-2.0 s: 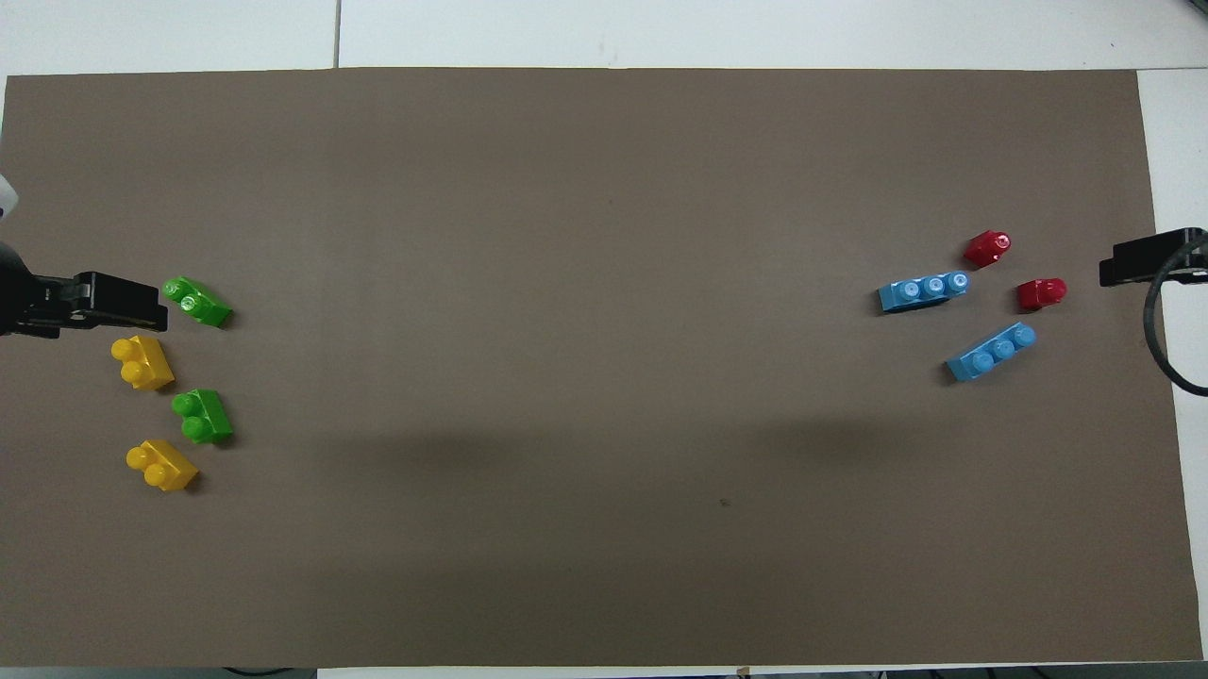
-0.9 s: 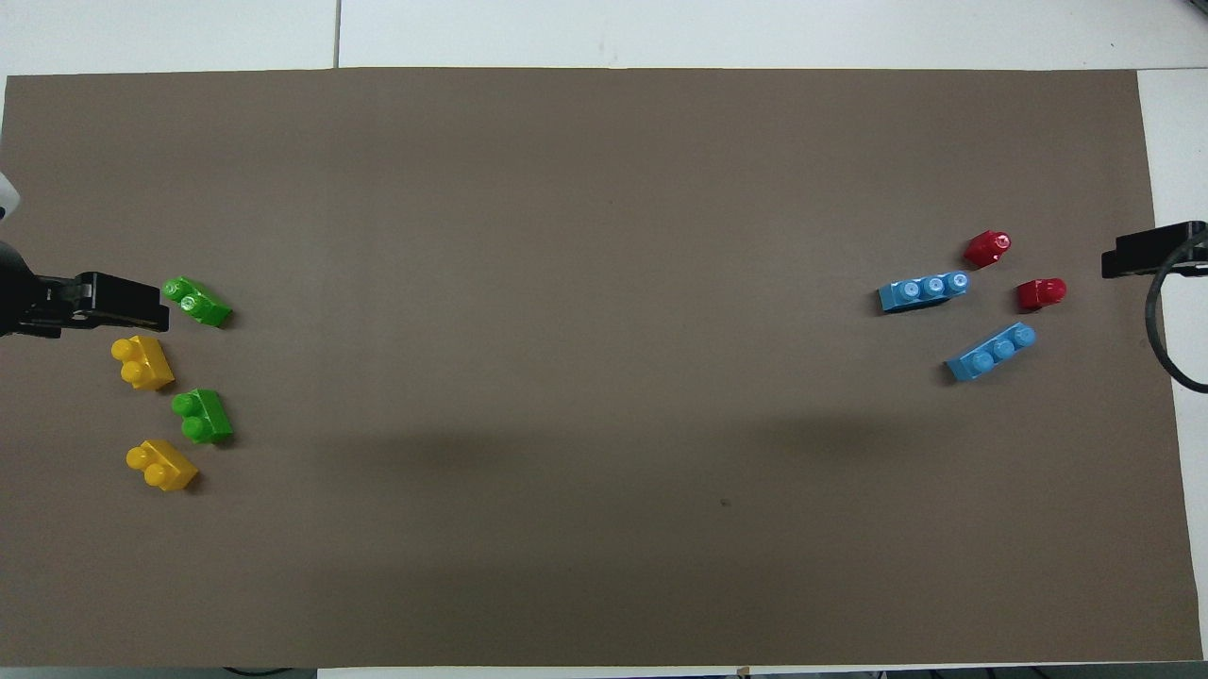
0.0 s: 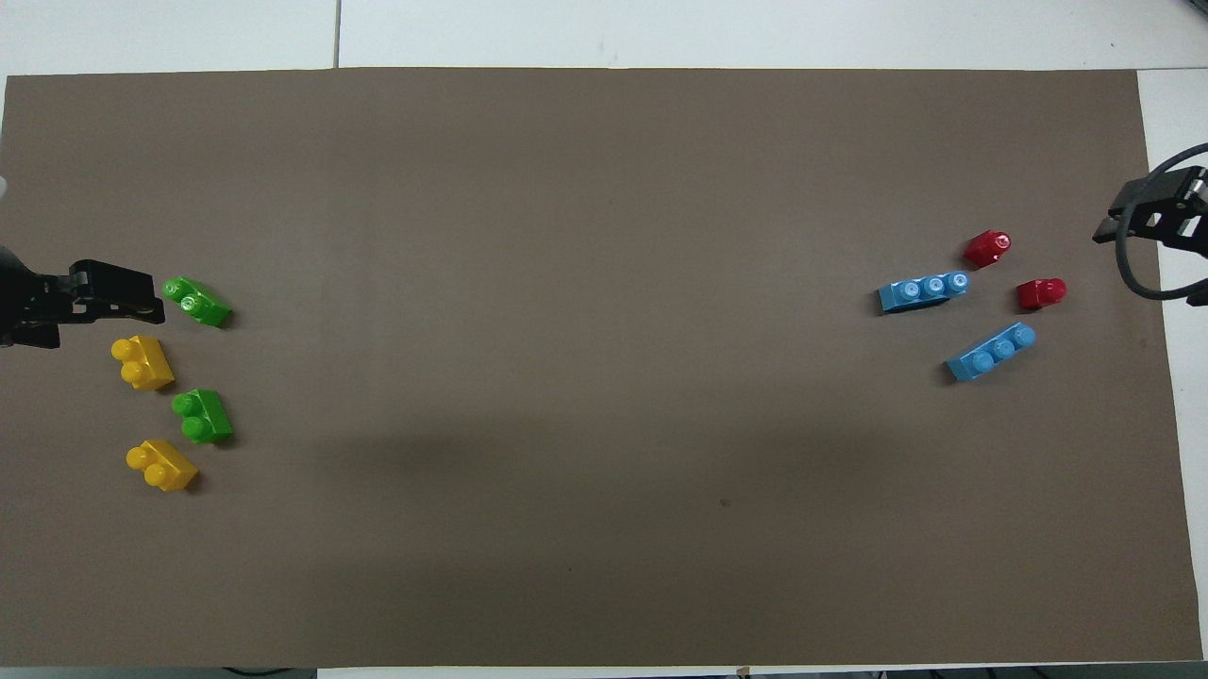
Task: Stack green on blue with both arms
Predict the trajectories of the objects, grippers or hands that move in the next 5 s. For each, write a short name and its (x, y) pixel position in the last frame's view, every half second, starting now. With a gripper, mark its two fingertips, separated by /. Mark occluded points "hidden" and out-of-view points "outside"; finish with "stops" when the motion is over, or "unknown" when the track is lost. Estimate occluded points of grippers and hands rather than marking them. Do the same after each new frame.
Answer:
robot's left gripper: (151, 311)/(52, 335) (135, 296)/(52, 345) (163, 287)/(94, 340) (170, 273)/(112, 326) (165, 260)/(119, 318) (181, 263)/(142, 321) (197, 270)/(160, 327) (204, 275)/(169, 332) (205, 272)/(171, 329) (201, 278)/(175, 323) (192, 290)/(180, 311)
robot's right gripper: (1197, 289)/(1107, 232) (1146, 303)/(1085, 219) (1116, 293)/(1077, 212) (1077, 281)/(1045, 206) (1036, 286)/(1006, 216) (1009, 291)/(982, 227) (981, 290)/(957, 228) (969, 300)/(947, 241) (960, 307)/(940, 249) stops

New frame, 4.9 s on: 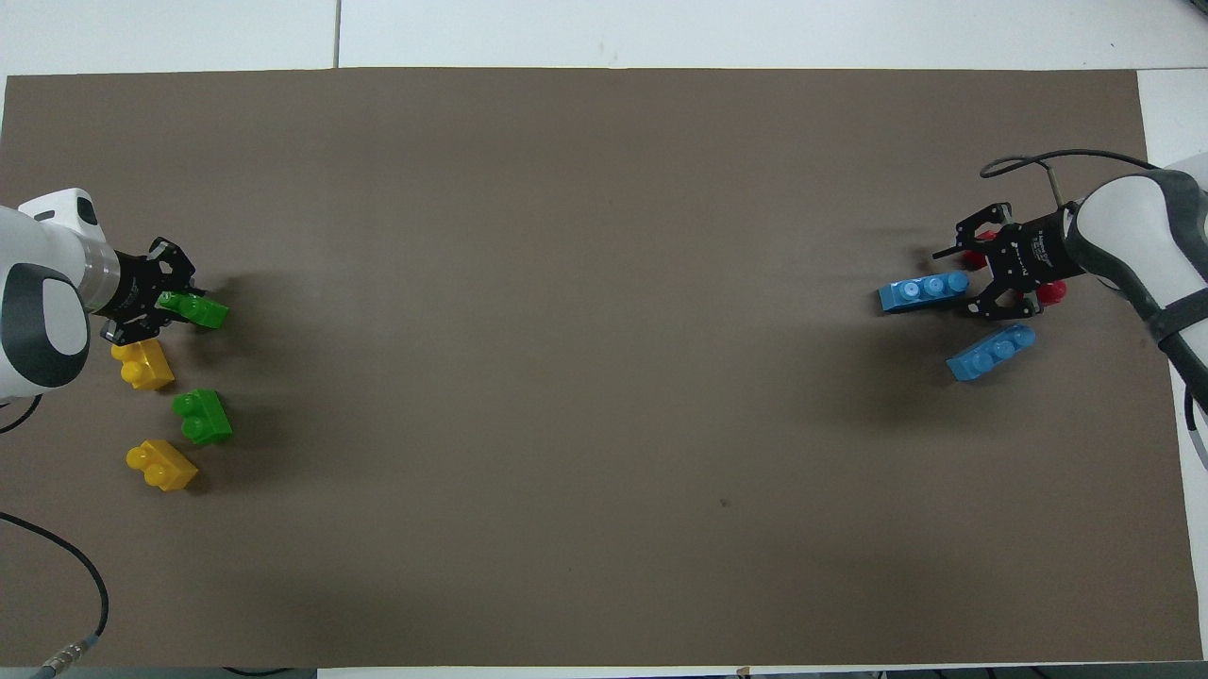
long green brick: (193, 307) (194, 306) (196, 294) (235, 278) (304, 280) (403, 299) (485, 313) (547, 324) hidden hidden hidden
long blue brick: (923, 290) (917, 283) (870, 255) (774, 236) (680, 257) (633, 307) (629, 336) (625, 345) (625, 345) (625, 345) hidden
robot's left gripper: (194, 287)/(177, 316) (193, 288)/(182, 308) (199, 275)/(186, 296) (231, 254)/(220, 279) (287, 263)/(282, 291) (406, 289)/(406, 318) (472, 298)/(474, 328) (537, 311)/(540, 339) (576, 321)/(580, 347) (592, 321)/(596, 347) (605, 331)/(609, 356)
robot's right gripper: (953, 302)/(938, 257) (939, 288)/(932, 265) (885, 259)/(878, 235) (798, 243)/(793, 215) (692, 260)/(692, 234) (651, 326)/(649, 301) (651, 343)/(649, 319) (648, 353)/(645, 330) stops

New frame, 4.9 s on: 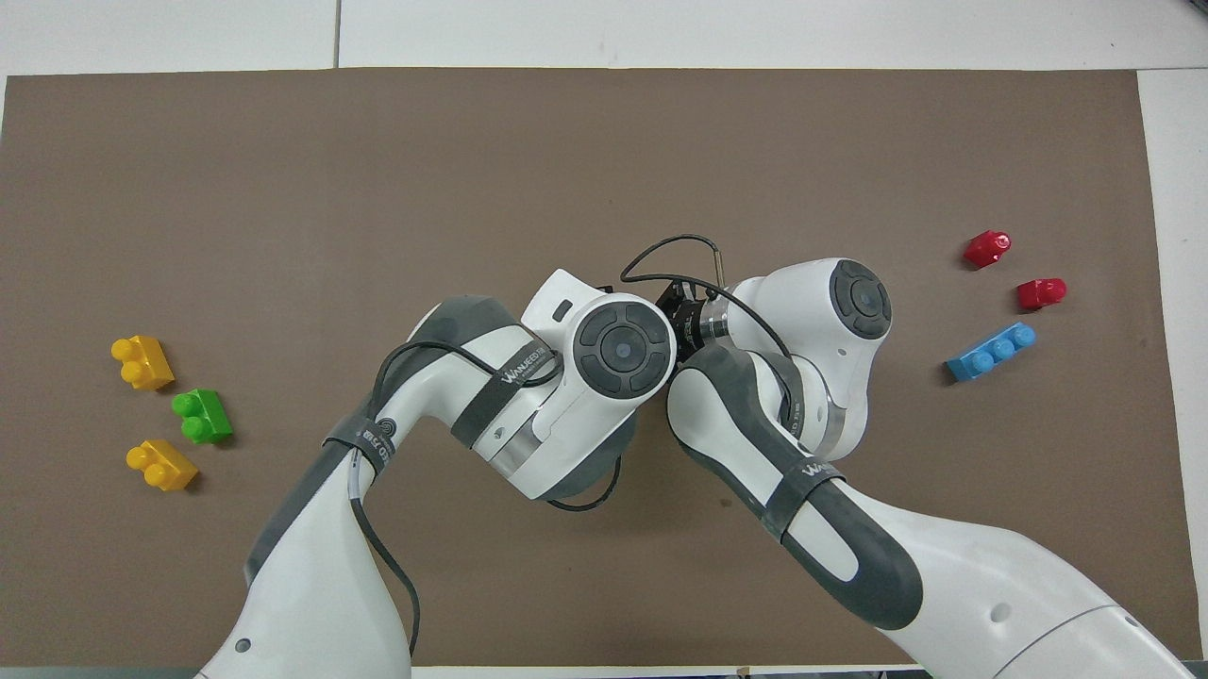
robot's left gripper: (604, 332)/(608, 357) (605, 331)/(608, 356) (601, 321)/(607, 365) (577, 292)/(585, 362) (505, 267)/(503, 342) (398, 239)/(383, 316) (311, 233)/(273, 305) (220, 252)/(151, 310) (165, 301)/(70, 320) (153, 319)/(50, 333) (168, 316)/(66, 328)
robot's right gripper: (650, 355)/(648, 332) (650, 355)/(648, 332) (651, 355)/(648, 332) (651, 355)/(649, 331) (653, 364)/(651, 318) (664, 361)/(662, 307) (697, 347)/(696, 294) (797, 332)/(784, 268) (907, 312)/(864, 252) (964, 297)/(901, 260) (1012, 280)/(931, 260)

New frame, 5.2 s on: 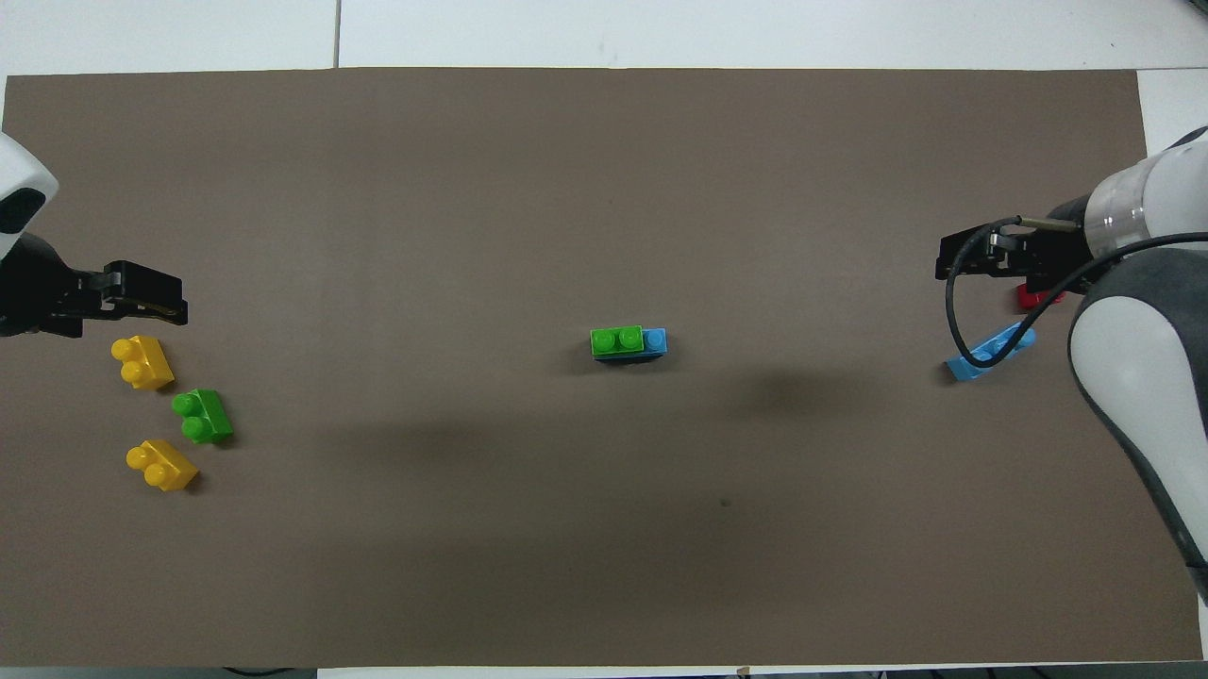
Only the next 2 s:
robot's right gripper: (1027, 281)/(943, 268) (1108, 307)/(1012, 299) (1151, 288)/(1048, 280) (1156, 281)/(1051, 273) (1161, 275)/(1055, 267)

